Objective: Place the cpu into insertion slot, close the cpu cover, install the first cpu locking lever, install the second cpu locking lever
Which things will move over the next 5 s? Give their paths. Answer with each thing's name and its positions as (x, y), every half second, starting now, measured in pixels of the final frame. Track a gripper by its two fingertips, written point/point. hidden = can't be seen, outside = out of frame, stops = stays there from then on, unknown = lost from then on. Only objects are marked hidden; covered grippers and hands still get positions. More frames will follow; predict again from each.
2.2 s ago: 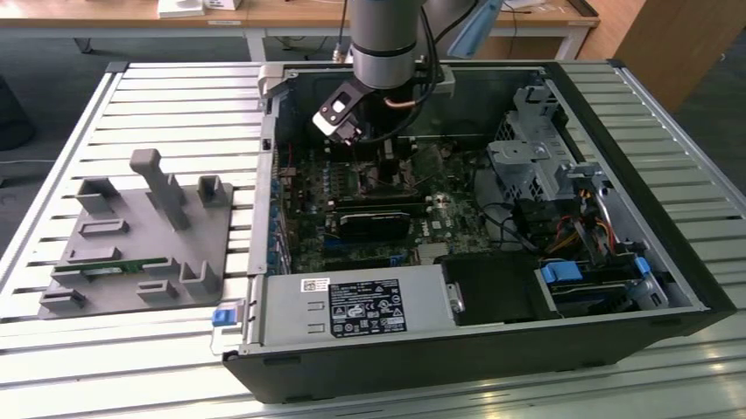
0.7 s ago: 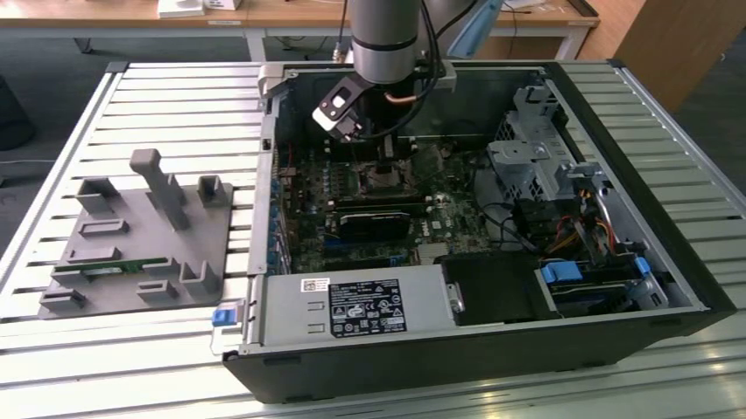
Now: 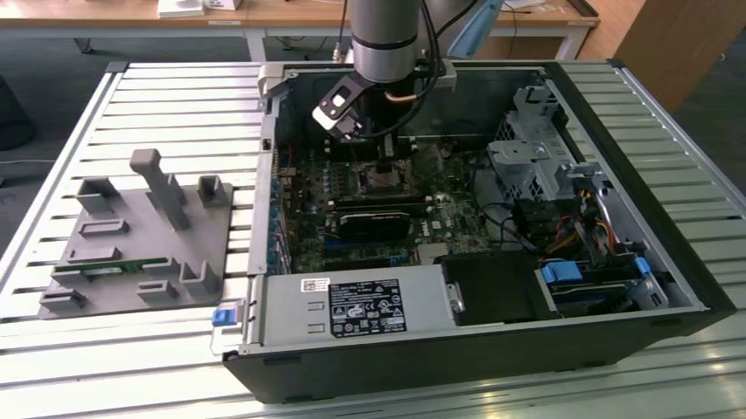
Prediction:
gripper: (383, 178)/(383, 177) (383, 177)/(383, 176) (383, 175)/(383, 175) (383, 173)/(383, 173) (384, 170)/(383, 170) (384, 164)/(384, 163) (385, 157)/(385, 156) (385, 153)/(385, 152) (386, 157)/(386, 157) stops

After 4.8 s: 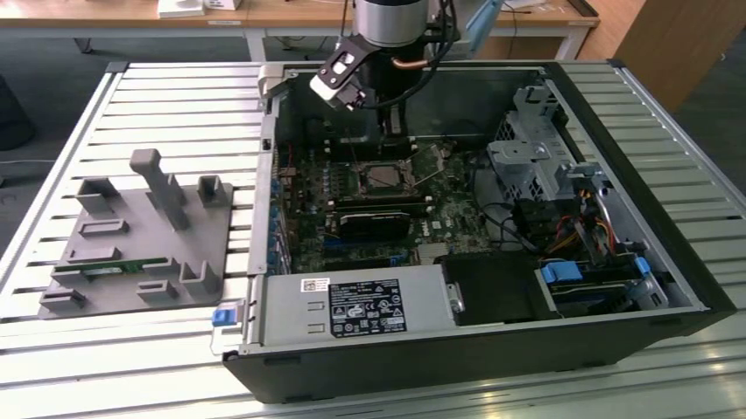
gripper: (388, 161)/(388, 160) (396, 160)/(396, 160) (401, 160)/(401, 160) (402, 156)/(402, 156) (404, 155)/(404, 154) (411, 154)/(411, 154) (417, 154)/(417, 154) (422, 154)/(422, 154) (428, 154)/(428, 153) (431, 155)/(431, 154) (436, 157)/(436, 157)

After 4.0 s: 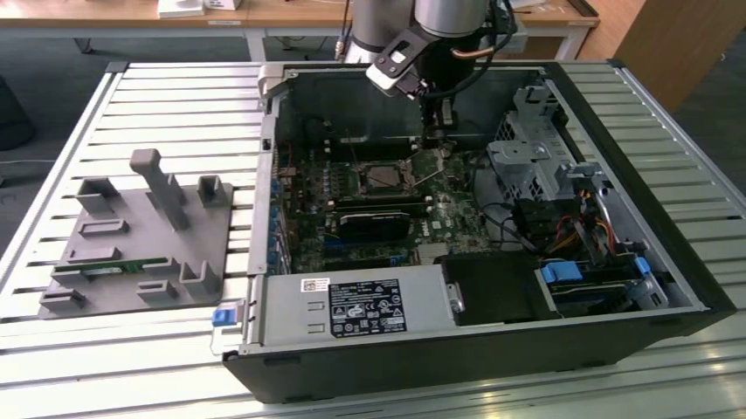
gripper: (428, 154)/(428, 153) (431, 155)/(431, 154) (436, 157)/(436, 157) (439, 158)/(439, 158) (443, 158)/(443, 158) (447, 158)/(447, 158) stops

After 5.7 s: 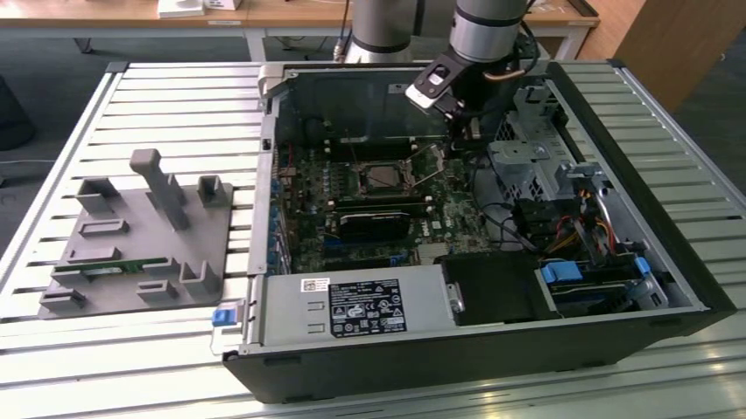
metal cpu locking lever: (432, 170) (431, 169) (428, 167) (425, 165) (422, 164) (420, 162) (419, 161) stops
gripper: (450, 163)/(450, 163) (449, 163)/(448, 163) (444, 163)/(444, 163) (437, 162)/(437, 162) (433, 162)/(433, 162) (430, 162)/(430, 162) (428, 163)/(428, 162) (425, 163)/(425, 163) stops

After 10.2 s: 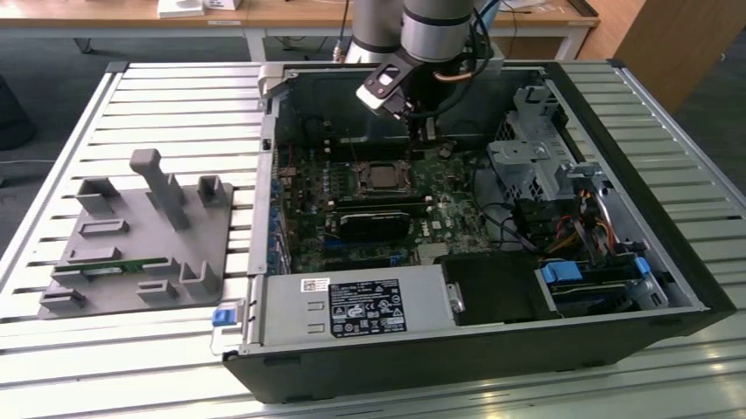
metal cpu locking lever: (408, 157) (406, 157) (404, 157) (402, 157) (400, 158) (398, 159) (396, 160) (395, 161) (393, 163) stops
gripper: (413, 165)/(413, 164) (411, 165)/(411, 165) (408, 165)/(408, 165) (407, 166)/(407, 165) (403, 166)/(403, 166) (401, 167)/(400, 166) (398, 167)/(398, 167) (395, 169)/(394, 169) (391, 171)/(391, 171) (387, 173)/(387, 173) (384, 176)/(384, 176)

